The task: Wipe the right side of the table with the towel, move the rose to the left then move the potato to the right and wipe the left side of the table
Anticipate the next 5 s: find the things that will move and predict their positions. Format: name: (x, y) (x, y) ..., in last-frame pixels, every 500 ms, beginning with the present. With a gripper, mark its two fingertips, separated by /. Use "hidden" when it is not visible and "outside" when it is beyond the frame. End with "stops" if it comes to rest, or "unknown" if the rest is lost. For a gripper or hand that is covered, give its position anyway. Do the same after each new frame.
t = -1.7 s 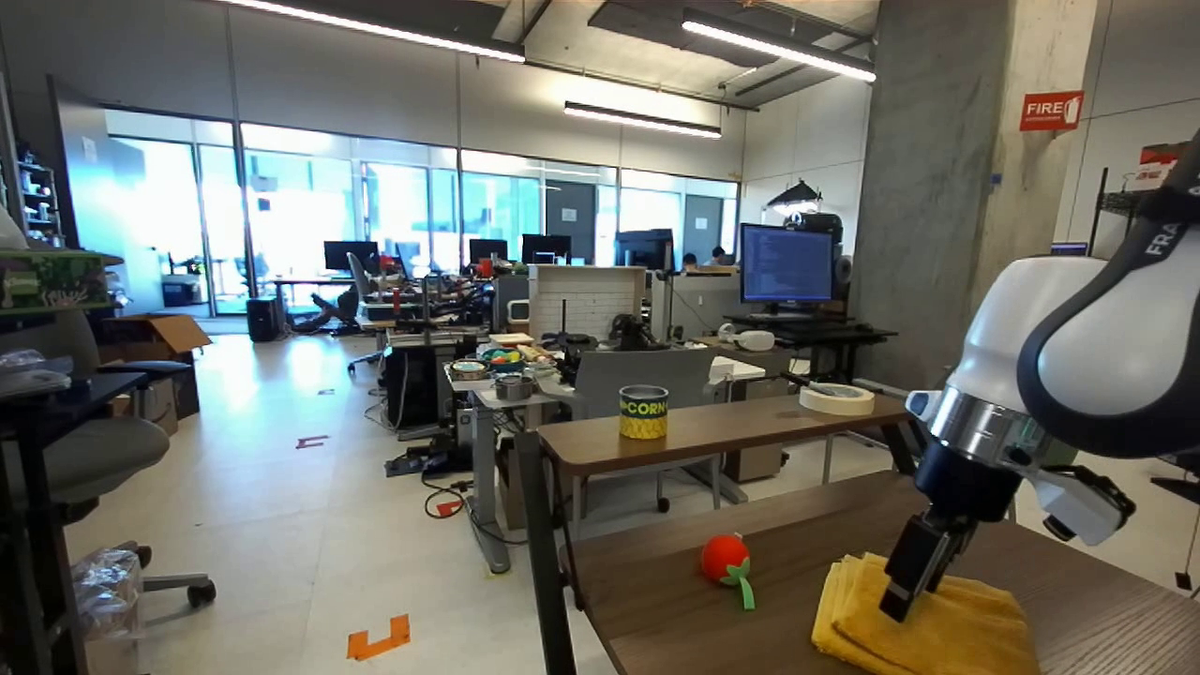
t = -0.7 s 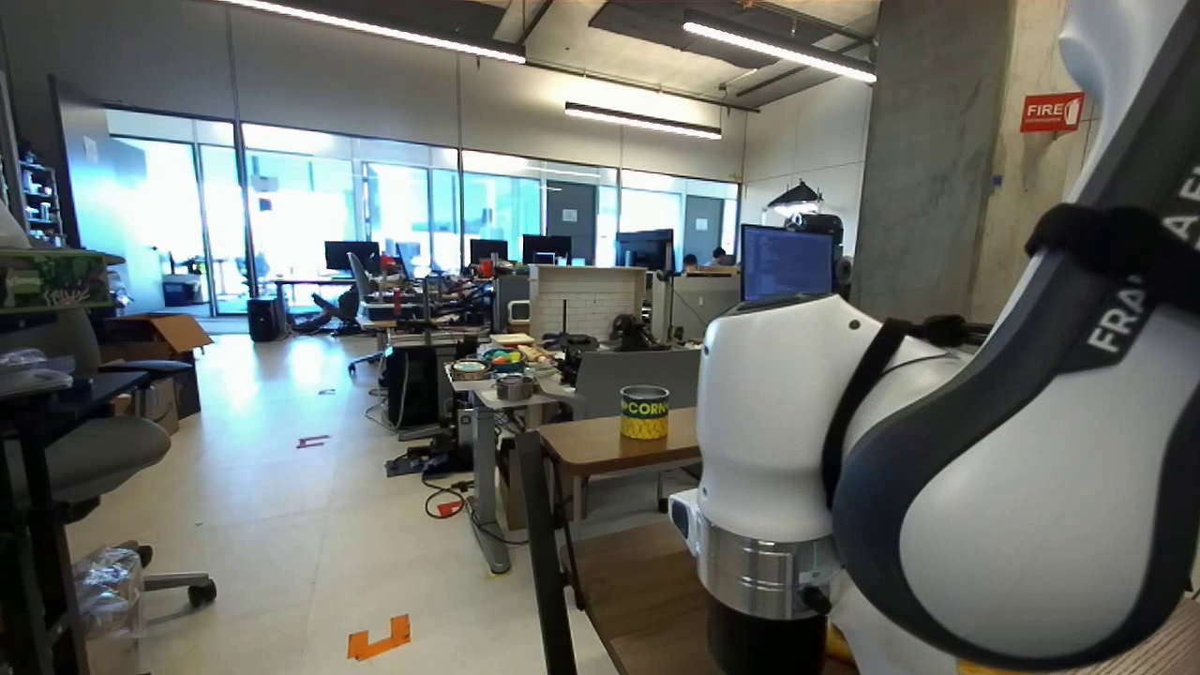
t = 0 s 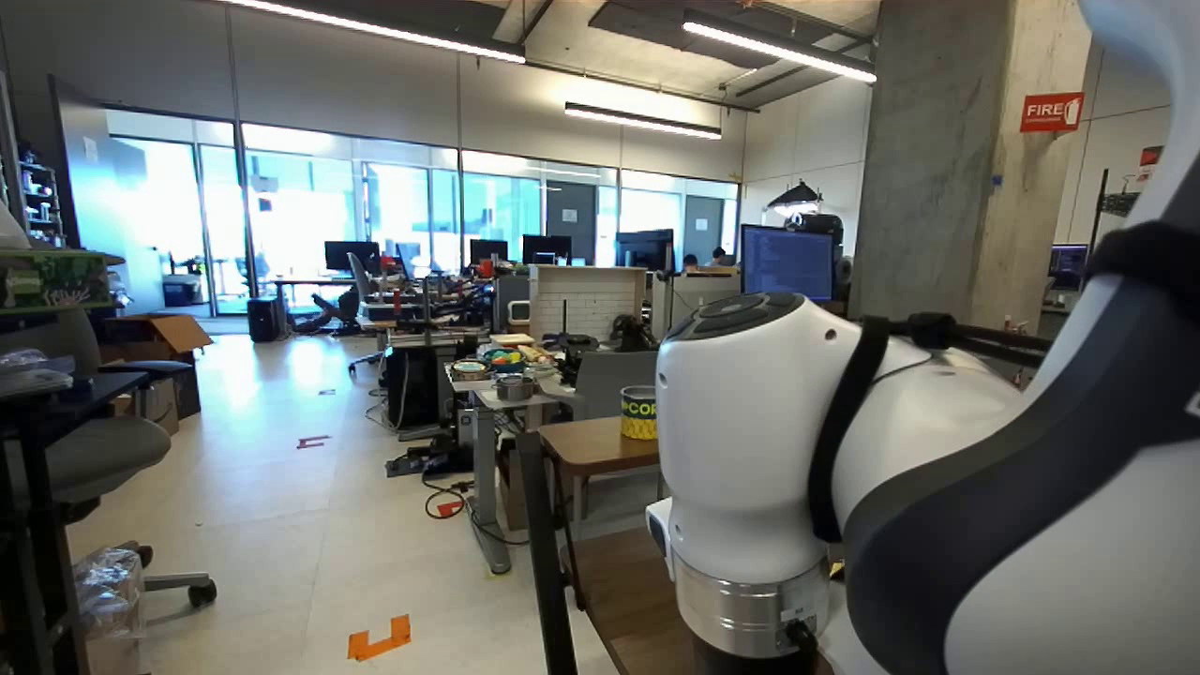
gripper: outside (804, 672)/outside outside outside outside (818, 639)/outside (761, 626)/outside outside outside outside (799, 632)/(803, 669)

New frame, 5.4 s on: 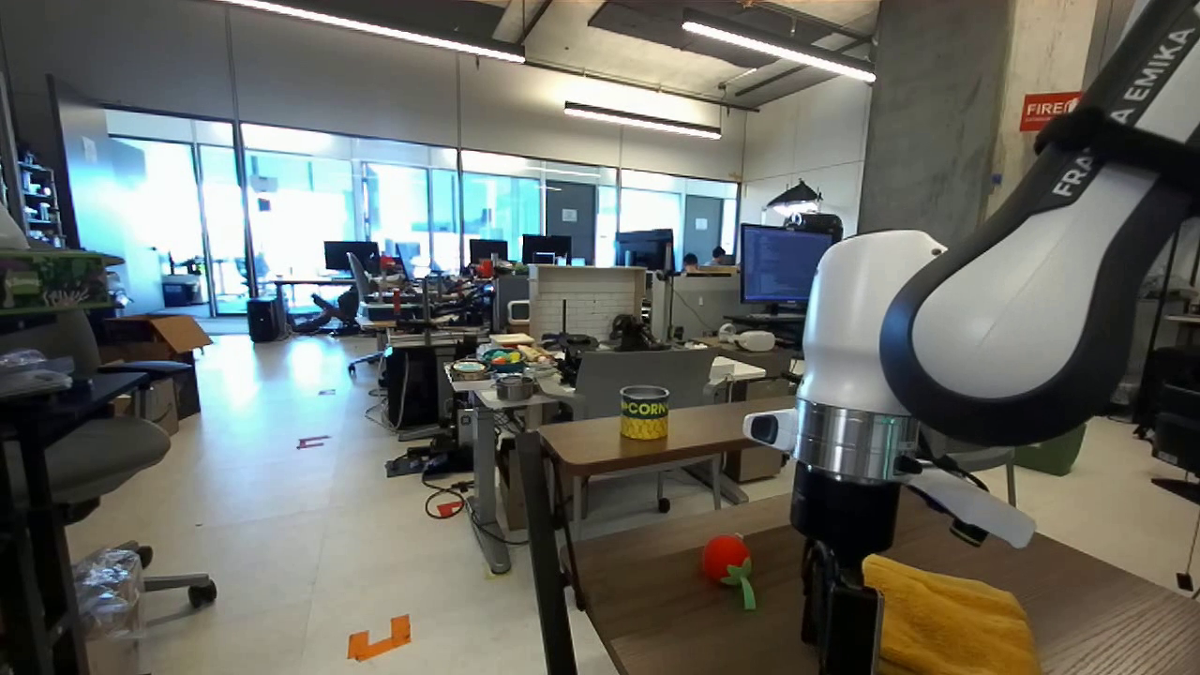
beige potato: hidden hidden hidden (773, 673) (844, 608) (927, 530) (955, 503) (974, 510) (994, 526) (1007, 536) hidden
gripper: (813, 643)/outside outside outside outside (845, 619)/(847, 628) (950, 543)/(946, 547) (960, 510)/(952, 513) (966, 508)/(955, 510) (1003, 534)/(979, 536) (1010, 536)/(939, 540) (951, 602)/(867, 606)

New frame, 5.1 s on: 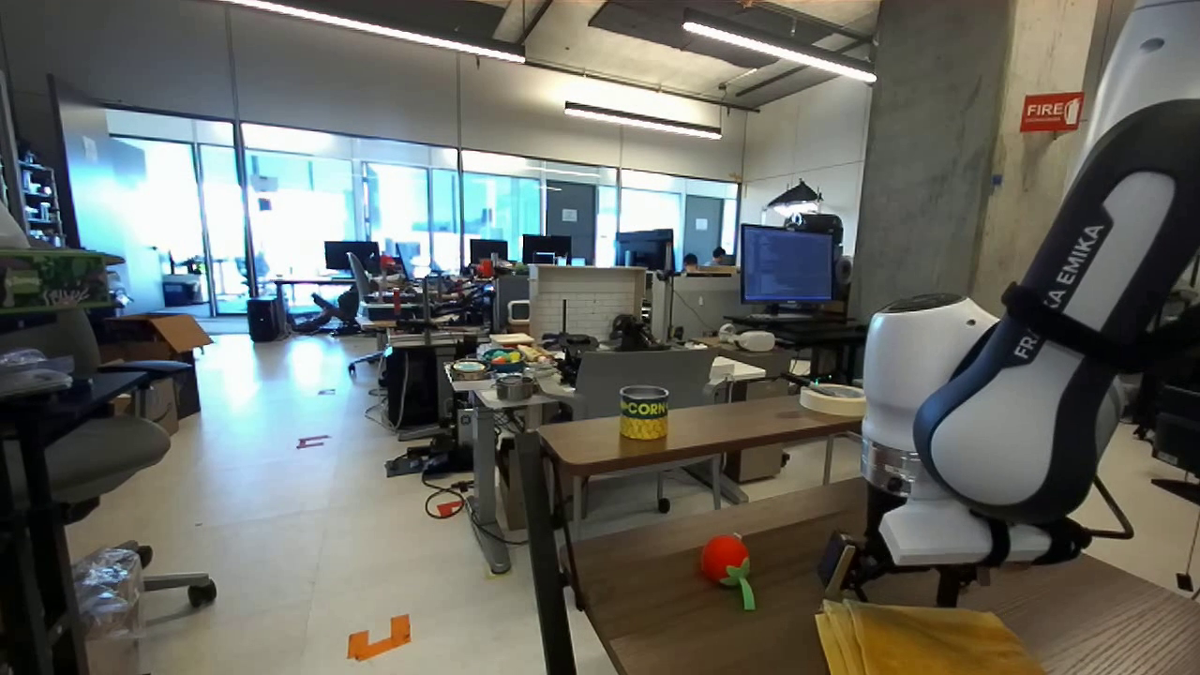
yellow towel: (923, 645) (930, 663) (917, 658) (911, 658) (908, 660) (904, 662) (866, 664) (826, 657) (890, 634) (940, 629) (878, 655)
gripper: (942, 612)/(861, 618) (921, 623)/(856, 648) (918, 631)/outside (908, 643)/outside outside outside outside outside (908, 658)/outside (1023, 643)/(982, 666) outside

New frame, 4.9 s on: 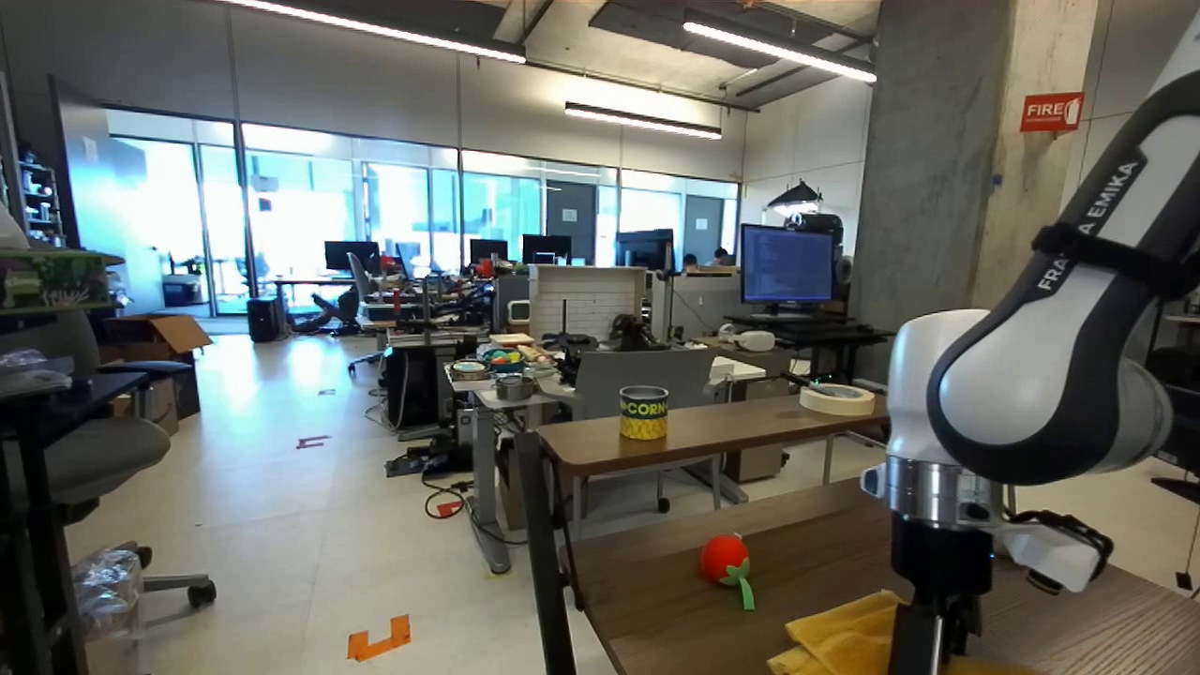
yellow towel: (896, 653) (841, 660) (945, 639) (987, 631) (895, 650) (953, 638) (1014, 615) (926, 626) (888, 617) (947, 583) (873, 617)
gripper: outside outside outside (1025, 668)/outside outside (991, 673)/outside (1083, 628)/(1032, 649) (954, 644)/outside (914, 594)/(873, 642) (994, 558)/(943, 589) (898, 620)/(854, 659)

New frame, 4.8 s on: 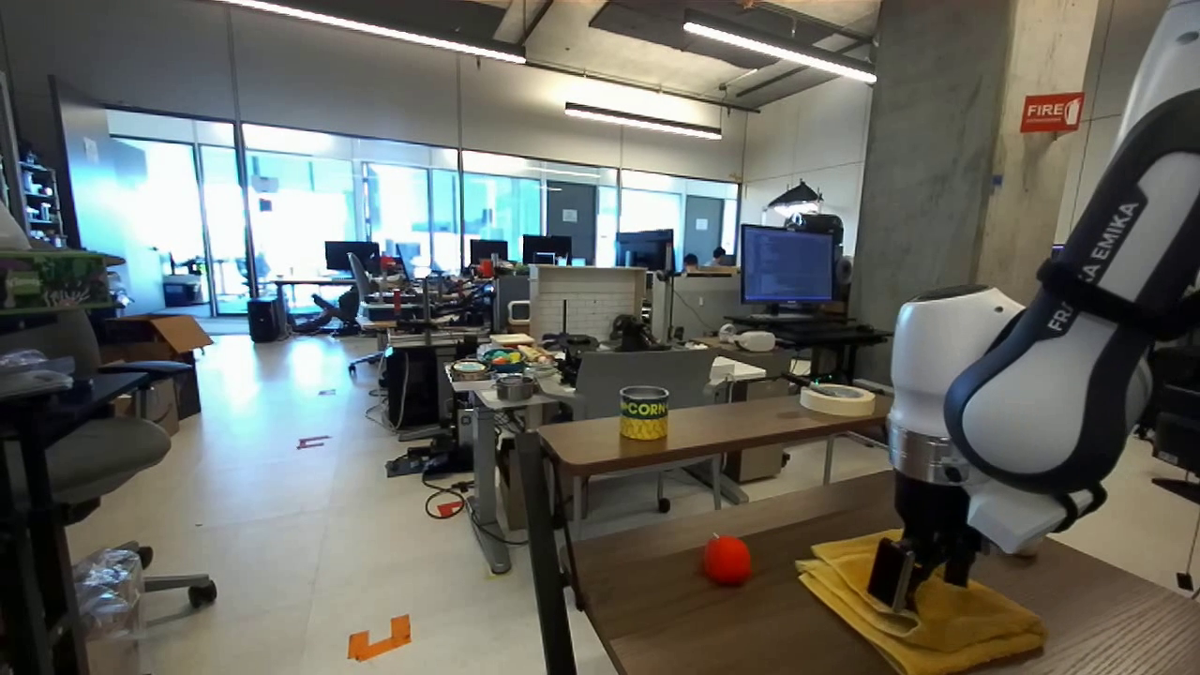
yellow towel: (919, 602) (819, 635) (917, 598) (879, 618) (784, 653) (843, 644) (1018, 628) (934, 642) (903, 626) (967, 588) (892, 615)
gripper: (952, 593)/(905, 627) (856, 646)/outside (959, 595)/(903, 608) (970, 601)/(917, 612) outside outside (1063, 662)/outside outside (908, 673)/outside (1014, 581)/(962, 601) (937, 625)/(891, 646)

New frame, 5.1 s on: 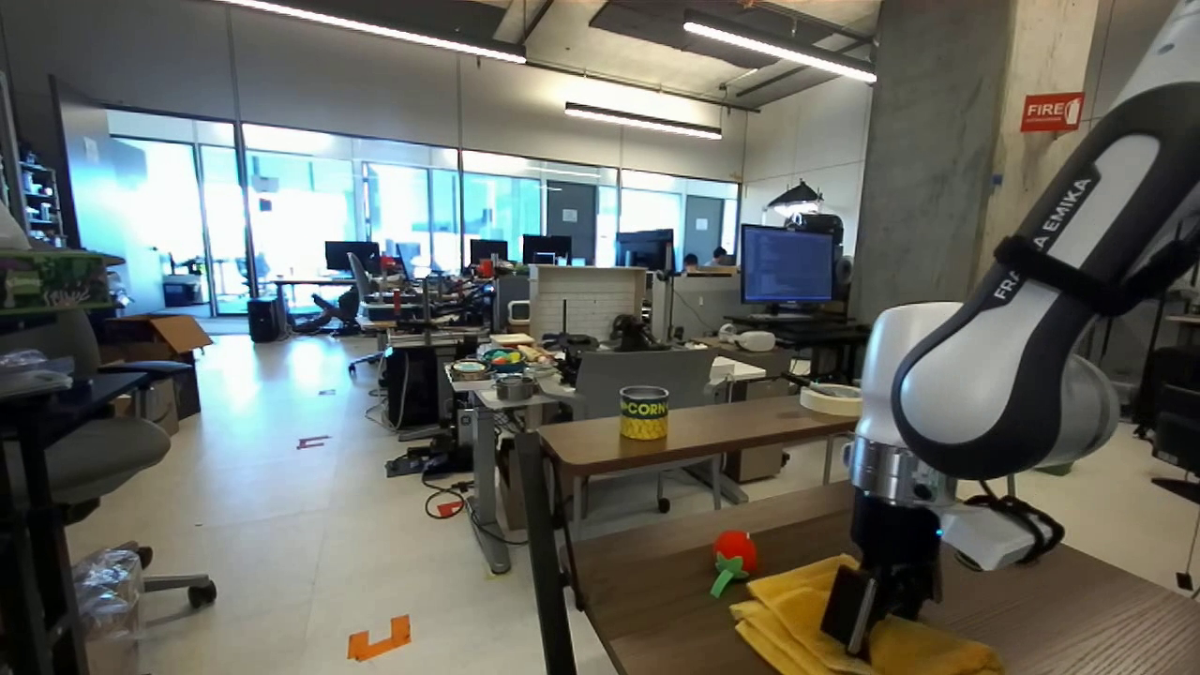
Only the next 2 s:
yellow towel: (861, 626) (859, 647) (960, 640) (984, 632) (979, 630)
gripper: (901, 651)/outside outside outside (1014, 617)/(971, 646) (1023, 558)/(992, 594)

